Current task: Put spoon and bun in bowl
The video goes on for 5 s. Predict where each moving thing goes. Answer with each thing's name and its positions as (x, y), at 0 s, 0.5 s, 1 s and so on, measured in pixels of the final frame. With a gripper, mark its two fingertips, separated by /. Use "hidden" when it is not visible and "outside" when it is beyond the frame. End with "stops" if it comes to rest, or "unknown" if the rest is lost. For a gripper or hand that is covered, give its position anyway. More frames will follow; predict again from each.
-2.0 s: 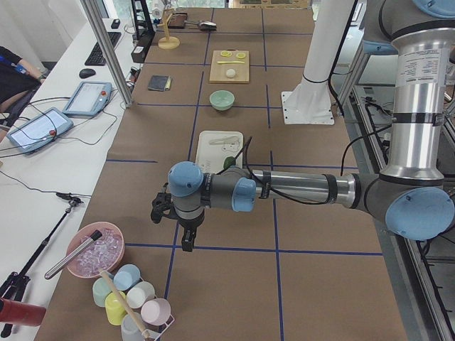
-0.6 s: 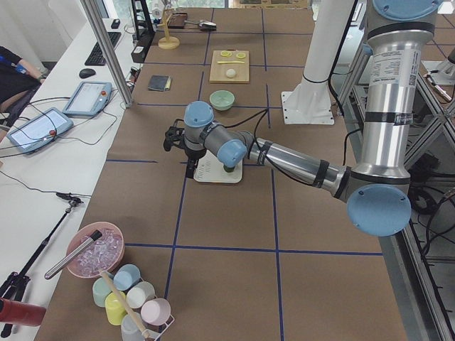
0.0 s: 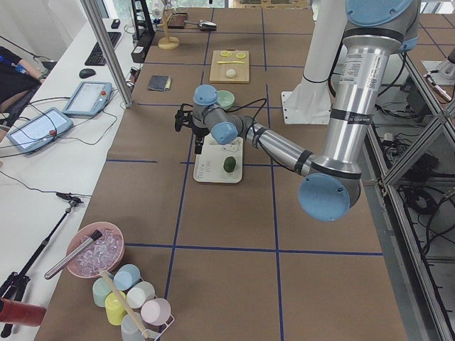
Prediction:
white spoon: (223, 141) (223, 141) (223, 141) (223, 141) (223, 141) (221, 135) (218, 122) (214, 110) (213, 103) (213, 97) (214, 99)
robot's left gripper: (198, 154)/(201, 137) (208, 147)/(209, 132) (218, 146)/(218, 133) (219, 145)/(219, 137) (219, 145)/(219, 139) (219, 143)/(219, 141) (217, 137)/(216, 135) (210, 117)/(210, 115) (208, 100)/(207, 98) (211, 99)/(211, 96) (214, 98)/(212, 94)
robot's right gripper: (212, 2)/outside (210, 11)/(211, 7) (212, 18)/(213, 14) (213, 22)/(215, 18) (214, 25)/(216, 20) (215, 29)/(217, 24) (216, 43)/(218, 38) (222, 62)/(223, 56) (224, 69)/(225, 61) (225, 70)/(226, 62) (227, 71)/(228, 63)

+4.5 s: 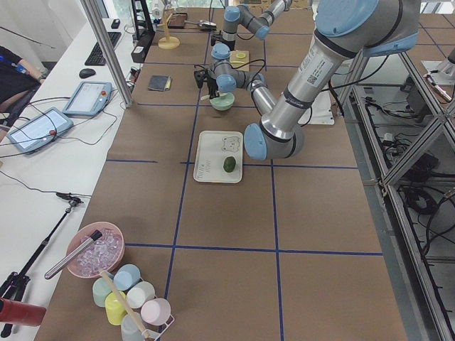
robot's left gripper: (211, 99)/(211, 96) (214, 98)/(212, 94) (215, 101)/(210, 87) (213, 100)/(209, 86) (210, 99)/(206, 85) (203, 103)/(199, 89) (193, 115)/(193, 101) (178, 134)/(184, 120) (164, 151)/(174, 138) (155, 163)/(167, 150) (152, 178)/(166, 163)
robot's right gripper: (225, 70)/(226, 62) (227, 71)/(228, 63) (228, 74)/(229, 66) (229, 76)/(230, 68) (230, 74)/(230, 72) (228, 70)/(228, 69) (223, 72)/(223, 71) (218, 85)/(218, 85) (219, 93)/(219, 92) (219, 95)/(220, 90) (219, 94)/(220, 87)

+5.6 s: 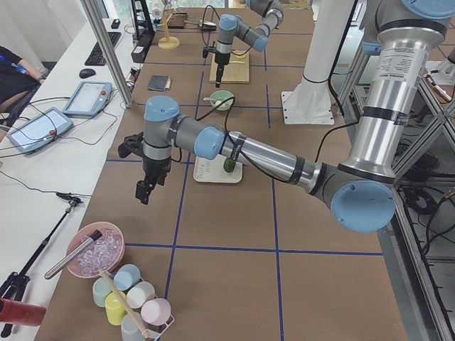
robot's left gripper: (146, 203)/(161, 186) (178, 235)/(188, 212) (188, 243)/(197, 218) (189, 244)/(197, 219) (189, 244)/(197, 220) (191, 246)/(199, 221) stops
robot's right gripper: (217, 87)/(219, 80) (214, 66)/(215, 59) (210, 47)/(210, 40) (214, 22)/(213, 16) (218, 7)/(216, 2) (221, 3)/outside (225, 5)/outside stops

